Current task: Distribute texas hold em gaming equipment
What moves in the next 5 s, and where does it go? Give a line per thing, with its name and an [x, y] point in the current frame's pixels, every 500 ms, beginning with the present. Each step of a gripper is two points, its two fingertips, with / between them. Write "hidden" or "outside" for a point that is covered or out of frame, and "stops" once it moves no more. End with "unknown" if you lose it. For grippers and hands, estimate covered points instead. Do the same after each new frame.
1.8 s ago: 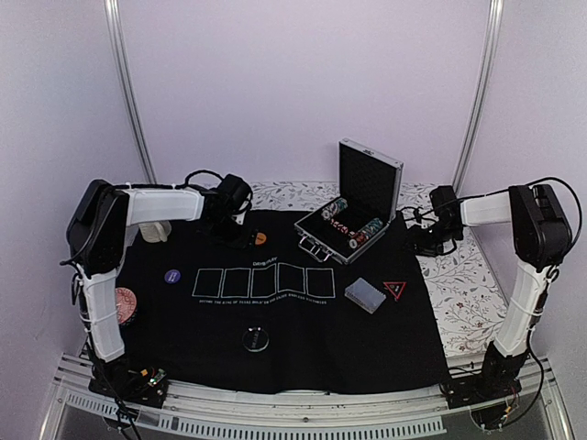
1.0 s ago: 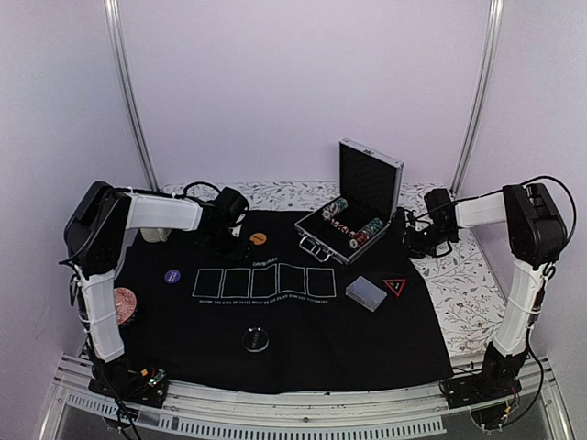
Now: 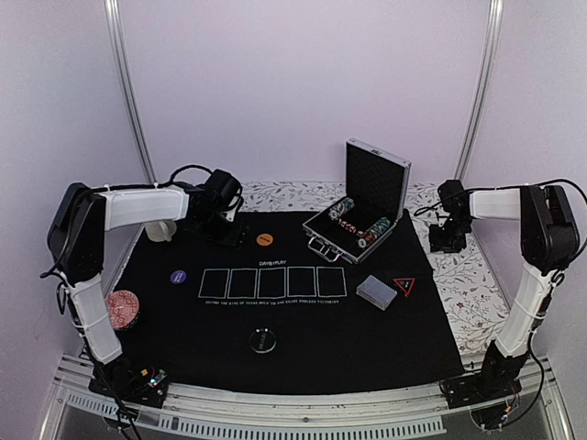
left gripper: [242, 245]/[247, 232] [239, 234]/[243, 223] [237, 223]/[240, 213] [235, 215]/[238, 206] stops
right gripper: [435, 251]/[431, 242] [430, 248]/[425, 237] [425, 245]/[420, 231] [409, 236]/[403, 222] [373, 221]/[364, 211] [374, 233]/[363, 224] [373, 238]/[362, 230] stops

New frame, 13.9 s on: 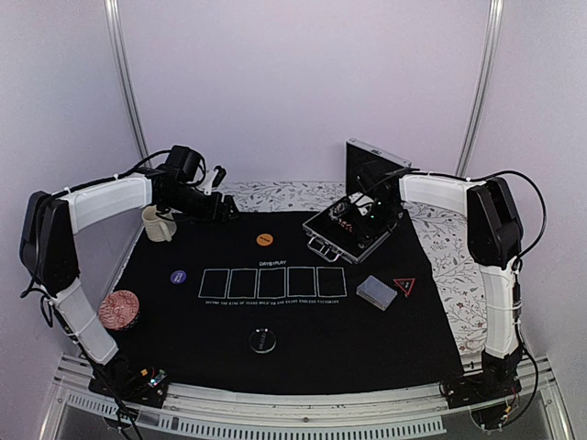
stack of red and black poker chips: [366, 239] [366, 239] [366, 239] [366, 239] [367, 232] [362, 214] [336, 232] [313, 249] [304, 255] stops
left gripper: [235, 219]/[238, 212] [235, 219]/[238, 212] [235, 219]/[238, 212] [235, 219]/[238, 212] [235, 219]/[238, 212] [240, 223]/[242, 211] [271, 248]/[266, 204] [290, 272]/[285, 220] [300, 274]/[298, 238] [307, 264]/[305, 244] [307, 262]/[305, 246]
right gripper: [372, 236]/[360, 239] [372, 236]/[360, 241] [371, 236]/[360, 244] [372, 235]/[362, 243] [372, 228]/[362, 236] [367, 210]/[357, 218] [340, 228]/[331, 237] [316, 244]/[309, 255] [305, 249]/[300, 262] stops

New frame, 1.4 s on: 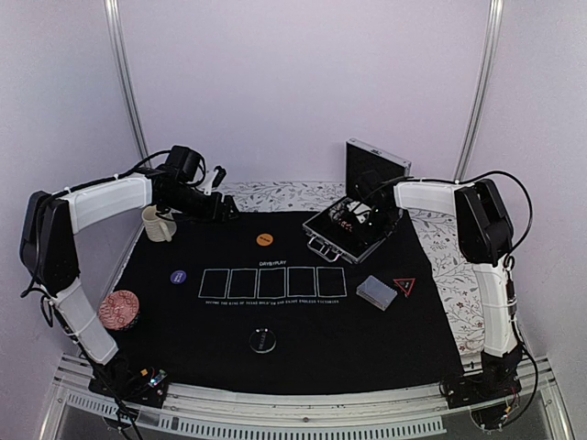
stack of red and black poker chips: [366, 239] [367, 236] [366, 211] [340, 229] [317, 247] [304, 256] [304, 254] [304, 254] [304, 254] [302, 254] [260, 264]
left gripper: [235, 219]/[238, 212] [235, 219]/[238, 212] [235, 219]/[238, 212] [266, 244]/[262, 205] [289, 268]/[282, 214] [298, 277]/[296, 238] [307, 265]/[305, 243] [307, 262]/[305, 245] [307, 262]/[305, 246] [306, 261]/[304, 246] [260, 272]/[265, 258]
right gripper: [371, 236]/[361, 244] [372, 232]/[362, 240] [371, 208]/[361, 216] [345, 225]/[335, 234] [319, 241]/[312, 252] [305, 249]/[300, 262] [305, 247]/[300, 260] [305, 247]/[300, 260] [305, 247]/[300, 260] [304, 244]/[301, 264] [309, 239]/[315, 257]

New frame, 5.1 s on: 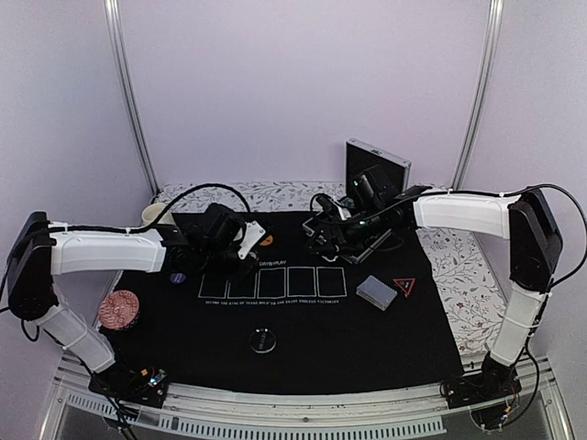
left gripper: [250, 274]/[258, 260] [209, 277]/[219, 259] [195, 274]/[204, 259] [194, 269]/[203, 253] [207, 259]/[216, 242] [225, 251]/[232, 235] [234, 252]/[241, 237] [236, 250]/[244, 236] [239, 248]/[247, 233] [241, 246]/[249, 232] [242, 244]/[250, 231]
right gripper: [310, 238]/[317, 256] [344, 220]/[355, 237] [370, 223]/[381, 241] [375, 224]/[386, 243] [378, 221]/[388, 239] [381, 205]/[390, 224] [378, 182]/[386, 202] [377, 179]/[384, 198] stops

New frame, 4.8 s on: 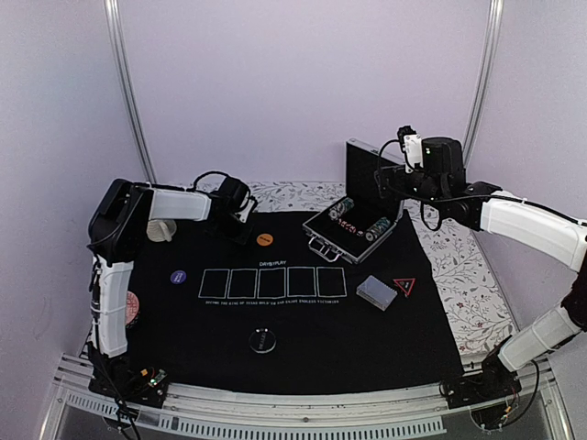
left gripper: [242, 245]/[250, 232] [242, 242]/[250, 229] [241, 239]/[249, 226] [240, 236]/[248, 224] [240, 234]/[247, 221] [239, 231]/[247, 218] [239, 228]/[246, 216] [238, 225]/[245, 213] [237, 222]/[244, 210] [237, 219]/[243, 207] [236, 217]/[243, 205]
right gripper: [375, 176]/[382, 196] [376, 181]/[381, 199] [377, 185]/[380, 202] [377, 190]/[379, 205] [378, 195]/[378, 208] [379, 199]/[377, 211] [379, 204]/[376, 214] [380, 209]/[375, 217] [381, 213]/[374, 220] [381, 218]/[373, 223] [382, 223]/[372, 226]

